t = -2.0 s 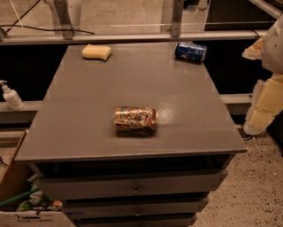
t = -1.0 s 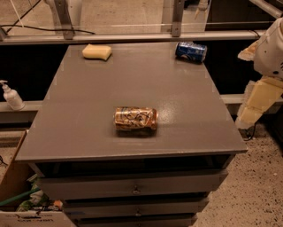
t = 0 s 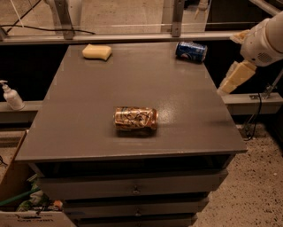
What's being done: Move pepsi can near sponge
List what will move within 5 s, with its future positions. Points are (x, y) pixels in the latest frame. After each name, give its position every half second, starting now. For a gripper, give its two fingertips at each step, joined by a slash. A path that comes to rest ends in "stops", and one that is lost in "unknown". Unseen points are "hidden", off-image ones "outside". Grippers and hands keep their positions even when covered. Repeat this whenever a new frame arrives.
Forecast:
blue pepsi can: (191, 52) (191, 52) (191, 52) (191, 52) (191, 52) (191, 52) (191, 52) (191, 52) (191, 52) (188, 52) (185, 52)
robot gripper: (220, 93)/(231, 38) (206, 79)/(224, 33) (198, 75)/(219, 34) (194, 75)/(215, 36) (188, 72)/(212, 38) (184, 70)/(210, 38) (183, 68)/(210, 38) (184, 68)/(210, 38) (184, 68)/(209, 41) (183, 67)/(201, 45) (182, 66)/(194, 50)

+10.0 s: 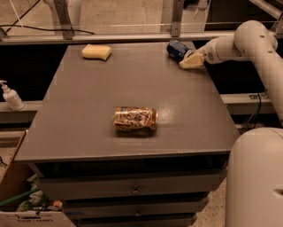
robot gripper: (181, 66)/(188, 54) (181, 66)/(188, 54) (180, 66)/(192, 52) (180, 66)/(197, 49) (179, 67)/(202, 46) (177, 65)/(202, 41) (176, 63)/(202, 39) (174, 62)/(200, 40) (175, 60)/(195, 43) (177, 57)/(188, 45) (177, 56)/(184, 46)

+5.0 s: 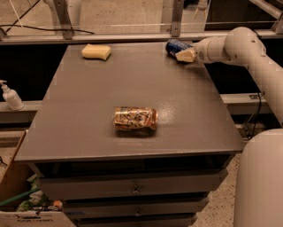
blue pepsi can: (180, 50) (172, 52) (163, 55) (155, 48) (145, 44) (135, 48) (124, 57) (117, 62) (112, 63) stops
robot gripper: (177, 56)/(184, 46) (169, 58)/(177, 48) (161, 61)/(169, 50) (154, 54)/(162, 44) (144, 49)/(152, 40) (134, 54)/(142, 44) (124, 62)/(132, 52) (117, 67)/(125, 56) (112, 68)/(120, 57) stops

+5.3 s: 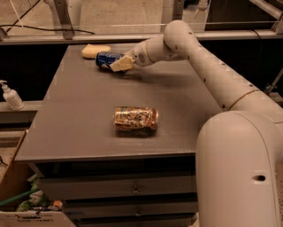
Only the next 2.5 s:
robot gripper: (111, 67)/(119, 56) (113, 68)/(123, 54) (114, 73)/(130, 50) (122, 64)/(140, 44) (131, 56)/(149, 38) (136, 51)/(156, 35)

